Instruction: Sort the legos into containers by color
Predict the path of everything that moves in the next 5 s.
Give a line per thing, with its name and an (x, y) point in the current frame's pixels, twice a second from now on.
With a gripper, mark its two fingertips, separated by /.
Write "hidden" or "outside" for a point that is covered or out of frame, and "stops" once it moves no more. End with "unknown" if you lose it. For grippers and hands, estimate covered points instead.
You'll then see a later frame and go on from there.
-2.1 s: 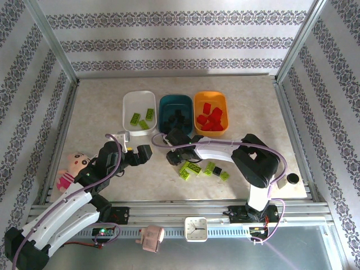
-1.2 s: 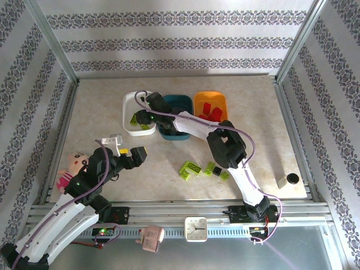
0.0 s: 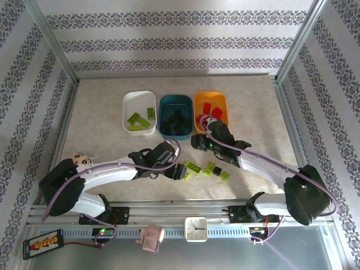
green lego brick: (184, 167) hidden hidden (174, 150) hidden hidden hidden (143, 112) (143, 112) (143, 112) hidden
robot's left gripper: (171, 166)/(184, 171) (180, 166)/(187, 169) (183, 167)/(185, 168) (163, 142)/(165, 142) (138, 113)/(140, 112) (138, 108)/(144, 106) (142, 115)/(156, 112) (130, 140)/(146, 136) (128, 146)/(144, 141) (128, 151)/(143, 146) (128, 154)/(141, 148)
robot's right gripper: (193, 139)/(203, 139) (199, 138)/(209, 138) (201, 137)/(211, 138) (202, 138)/(211, 138) (202, 141)/(212, 141) (194, 158)/(205, 156) (189, 178)/(200, 174) (183, 181)/(193, 176) (180, 177)/(184, 175) (146, 130)/(151, 128) (135, 118)/(143, 116)

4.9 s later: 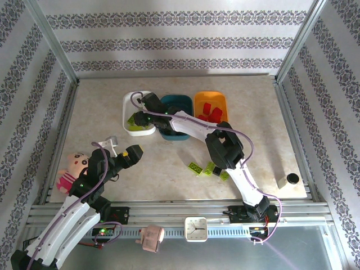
green lego brick: (195, 168) (195, 168) (195, 168) (191, 166) (180, 162) hidden hidden (138, 115) stops
green lego brick: (209, 169) (209, 169) (209, 169) (209, 169) (209, 169) (209, 169) (209, 169) (209, 169) (209, 169) hidden (197, 170)
black lego brick: (217, 171) (217, 171) (217, 171) (217, 171) (217, 171) (217, 171) (217, 171) (217, 171) hidden hidden (203, 176)
robot's left gripper: (128, 153)/(141, 148) (128, 154)/(141, 148) (130, 153)/(143, 148) (130, 154)/(143, 149) (130, 154)/(143, 148) (128, 154)/(142, 148) (130, 154)/(144, 149) (133, 152)/(147, 148) stops
robot's right gripper: (137, 119)/(143, 117) (140, 121)/(150, 119) (168, 144)/(178, 140) (186, 166)/(197, 161) (181, 164)/(184, 162) (140, 116)/(143, 115) (139, 114)/(149, 112) (182, 146)/(193, 144) (210, 168)/(223, 167) (202, 171)/(213, 170) (200, 169)/(214, 168)

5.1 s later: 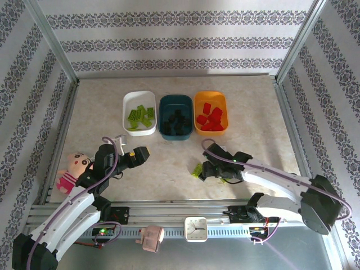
small green lego brick: (224, 178) hidden hidden hidden hidden (139, 124) stops
black lego brick: (203, 176) (203, 176) (203, 176) (203, 176) (203, 176) (203, 176) hidden hidden hidden hidden (173, 121)
robot's left gripper: (134, 154)/(148, 150) (135, 155)/(148, 151) (134, 153)/(148, 149) (129, 156)/(144, 153) (128, 157)/(143, 154) (129, 156)/(144, 153) (131, 157)/(146, 154) (131, 157)/(146, 154) (133, 158)/(148, 155) (140, 159)/(154, 157) (181, 163)/(195, 171)
robot's right gripper: (207, 170)/(221, 170) (218, 178)/(229, 180) (191, 154)/(198, 154) (138, 120)/(144, 118) (143, 122)/(154, 119) (188, 165)/(199, 162) (198, 177)/(209, 175) (198, 177)/(205, 175) (179, 132)/(185, 131) (170, 119)/(181, 118) (208, 125)/(221, 127)

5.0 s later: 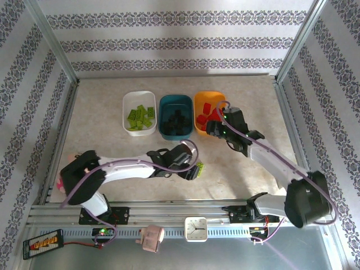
green lego brick: (197, 169) (197, 169) hidden (175, 146) hidden (143, 119) stops
robot's left gripper: (181, 163)/(195, 171) (193, 166)/(203, 173) (189, 168)/(193, 171) (150, 126)/(157, 127) (139, 117)/(155, 116) (115, 117)/(136, 118) (108, 124)/(128, 125) (103, 125)/(123, 124) stops
robot's right gripper: (209, 126)/(221, 128) (218, 129)/(230, 132) (218, 129)/(230, 132) (218, 132)/(230, 135) (215, 132)/(232, 136) (225, 127)/(243, 133) (230, 127)/(249, 134) (234, 123)/(255, 127) (235, 126)/(255, 127) (236, 122)/(255, 124) (236, 122)/(255, 124)

